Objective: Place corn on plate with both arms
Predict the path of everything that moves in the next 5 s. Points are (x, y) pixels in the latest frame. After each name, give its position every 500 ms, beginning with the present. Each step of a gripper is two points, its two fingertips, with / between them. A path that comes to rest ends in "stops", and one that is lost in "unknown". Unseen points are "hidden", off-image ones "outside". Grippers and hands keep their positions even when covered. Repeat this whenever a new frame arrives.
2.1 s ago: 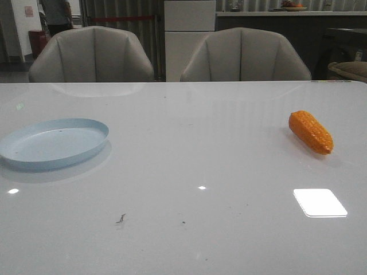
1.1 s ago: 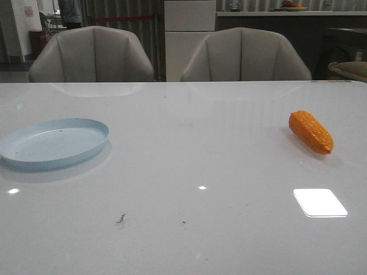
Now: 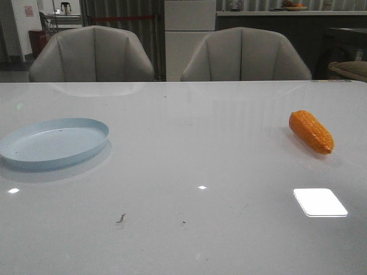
light blue plate: (53, 143) (53, 143) (53, 143) (53, 143) (66, 116) (79, 88) (151, 64) (185, 137) (183, 147) stops
robot's left gripper: outside outside outside outside/(22, 129) (5, 150)/(18, 146) (33, 97)/(39, 94) (110, 73)/(115, 69) (138, 143)/(145, 140) (131, 130)/(148, 123) outside outside
robot's right gripper: outside outside outside outside outside outside outside outside outside outside (312, 83)/(345, 88)

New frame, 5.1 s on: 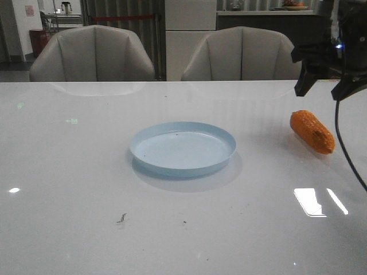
orange corn cob: (311, 132) (311, 132) (290, 107) (241, 92) (192, 133) (191, 138) (190, 140) stops
robot's right gripper: (303, 97)/(334, 101) (293, 135)/(322, 139) (287, 125)/(311, 126) (209, 86)/(230, 84) (176, 147)/(196, 141) (166, 138)/(191, 131) outside outside stops

